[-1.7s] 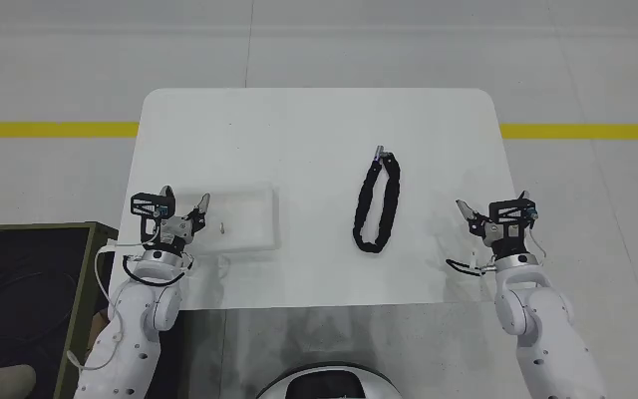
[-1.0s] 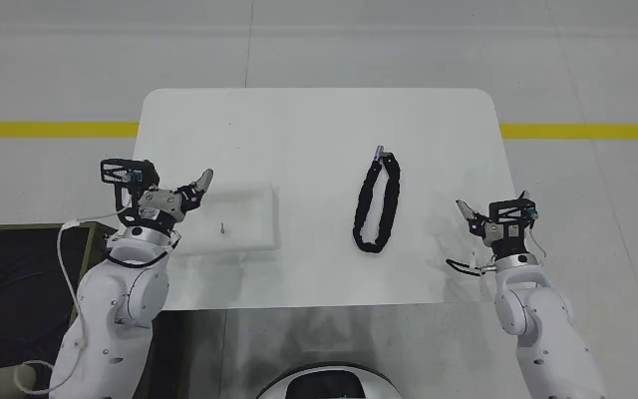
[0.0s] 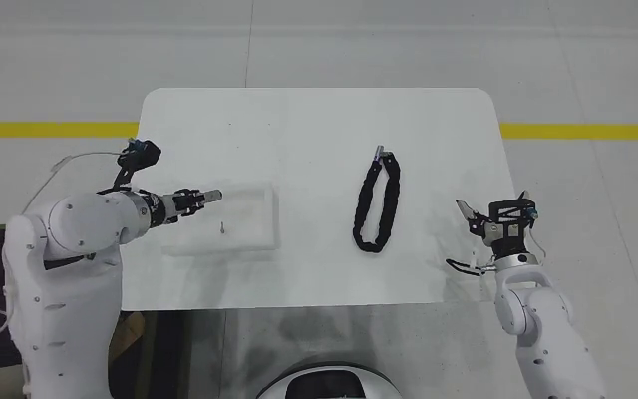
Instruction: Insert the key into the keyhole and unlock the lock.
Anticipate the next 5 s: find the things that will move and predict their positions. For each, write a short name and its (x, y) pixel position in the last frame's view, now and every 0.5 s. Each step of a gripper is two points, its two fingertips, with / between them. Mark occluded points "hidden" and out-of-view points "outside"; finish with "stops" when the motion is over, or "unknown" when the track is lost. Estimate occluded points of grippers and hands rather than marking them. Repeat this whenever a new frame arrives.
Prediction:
robot's left gripper: (170, 209)/(223, 194) (186, 223)/(237, 214) (205, 226)/(233, 223) (212, 228)/(230, 226) (213, 227)/(227, 225) (214, 227)/(228, 224) (219, 228)/(220, 228) (211, 218)/(211, 218) (211, 198)/(211, 198) (212, 200)/(212, 200) (215, 208)/(221, 203)

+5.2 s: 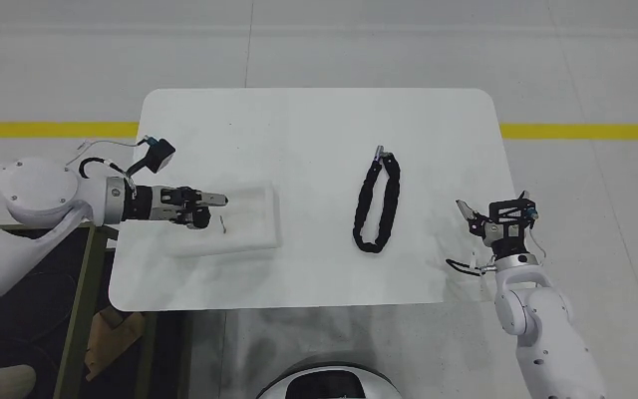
small metal key: (222, 224) (222, 224) (222, 224) (223, 224) (223, 224) (221, 225) (219, 221) (222, 193) (204, 197) stops
robot's left gripper: (206, 214)/(226, 198) (186, 229)/(226, 194) (216, 218)/(235, 205) (220, 218)/(236, 209) (215, 218)/(231, 212) (220, 219)/(221, 219) (215, 216)/(216, 216) (217, 188)/(218, 187) (199, 192)/(199, 192) stops
robot's right gripper: (456, 203)/(522, 194) (456, 203)/(522, 194) (456, 203)/(522, 194) (456, 203)/(522, 194) (456, 203)/(522, 194) (456, 203)/(522, 194) (456, 203)/(522, 194) (456, 203)/(522, 194) (456, 203)/(522, 194) (456, 203)/(522, 194) (389, 197)/(439, 175)

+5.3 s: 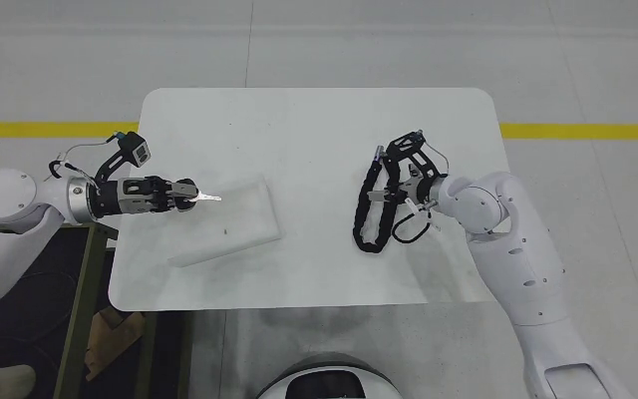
robot's right gripper: (368, 198)/(410, 175) (367, 198)/(410, 175) (343, 217)/(384, 198) (337, 207)/(376, 203) (320, 187)/(364, 202) (329, 175)/(379, 187) (341, 170)/(385, 181) (346, 174)/(381, 183) (358, 173)/(359, 173) (360, 187)/(361, 187) (351, 179)/(372, 184)

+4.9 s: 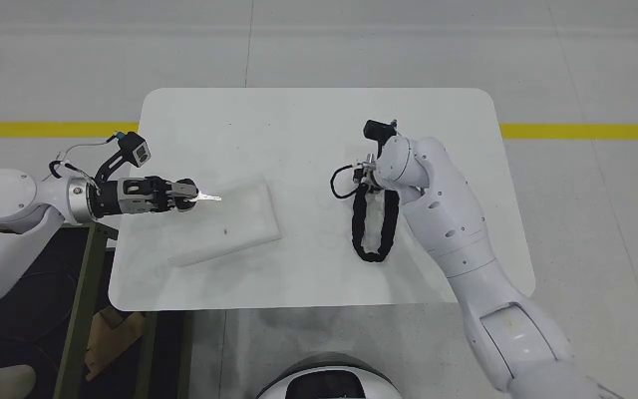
small metal key: (204, 197) (204, 197) (204, 197) (204, 197) (204, 197) (204, 197) (204, 197) (204, 197) (217, 196) (230, 196) (242, 194)
black chain lock: (375, 210) (373, 209) (366, 213) (356, 220) (343, 212) (329, 201) (325, 197) (326, 198) (330, 198) (334, 199) (335, 200)
robot's left gripper: (199, 192)/(199, 191) (199, 192)/(199, 191) (199, 192)/(199, 191) (199, 192)/(199, 191) (199, 192)/(199, 191) (199, 192)/(199, 191) (199, 192)/(199, 191) (199, 192)/(199, 191) (196, 180)/(195, 179) (201, 182)/(200, 182) (242, 188)/(241, 188)
robot's right gripper: (352, 180)/(373, 185) (357, 178)/(368, 181) (354, 173)/(355, 173) (336, 192)/(337, 193) (320, 197)/(320, 197) (320, 173)/(319, 173) (318, 189)/(319, 189) (324, 177)/(325, 177) (328, 164)/(327, 164) (342, 163)/(341, 163) (334, 177)/(332, 178)

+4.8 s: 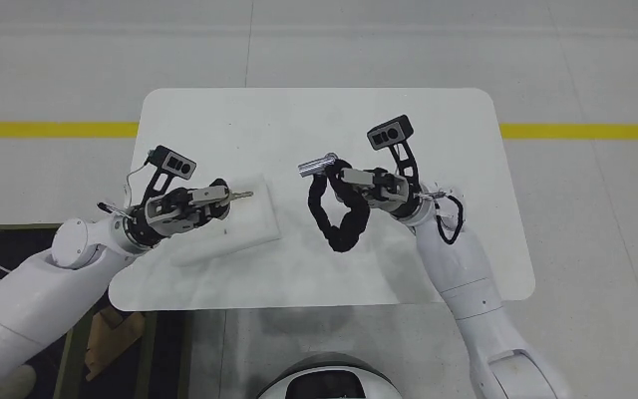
small metal key: (237, 196) (248, 192) (259, 188) (269, 184) (269, 183) (269, 183) (271, 186) (273, 189) (275, 192) (279, 195) (280, 200)
black chain lock: (336, 199) (333, 201) (329, 203) (326, 205) (325, 207) (324, 210) (324, 213) (324, 215) (324, 218) (327, 215) (330, 220)
robot's left gripper: (230, 192)/(230, 191) (250, 181)/(249, 181) (260, 181)/(260, 181) (261, 181)/(260, 181) (260, 180)/(260, 179) (261, 181)/(261, 181) (262, 182)/(261, 182) (265, 186)/(265, 186) (268, 188)/(268, 188) (270, 198)/(270, 198) (272, 204)/(272, 204)
robot's right gripper: (338, 177)/(337, 177) (329, 182)/(328, 183) (324, 186)/(322, 186) (324, 184)/(322, 185) (322, 185)/(320, 186) (322, 188)/(321, 188) (320, 195)/(318, 195) (319, 199)/(318, 199) (321, 201)/(319, 202) (329, 193)/(327, 193) (330, 204)/(328, 205)

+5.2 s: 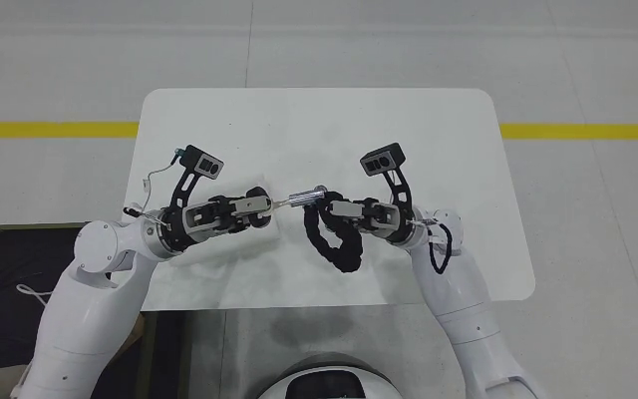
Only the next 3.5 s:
small metal key: (280, 203) (280, 206) (288, 211) (290, 212) (291, 197) (290, 196) hidden hidden
black chain lock: (330, 226) (326, 232) (335, 235) (332, 221) (330, 218) (331, 220) (342, 217) (345, 224)
robot's left gripper: (272, 201)/(272, 201) (273, 202)/(273, 202) (283, 207)/(282, 207) (285, 213)/(285, 214) (285, 195)/(286, 196) (281, 188)/(283, 192) (219, 161)/(185, 170) (220, 162)/(194, 174)
robot's right gripper: (327, 210)/(325, 210) (322, 219)/(320, 220) (330, 220)/(328, 220) (331, 207)/(329, 207) (328, 200)/(327, 201) (331, 195)/(329, 195) (339, 186)/(339, 186) (338, 186)/(346, 188)

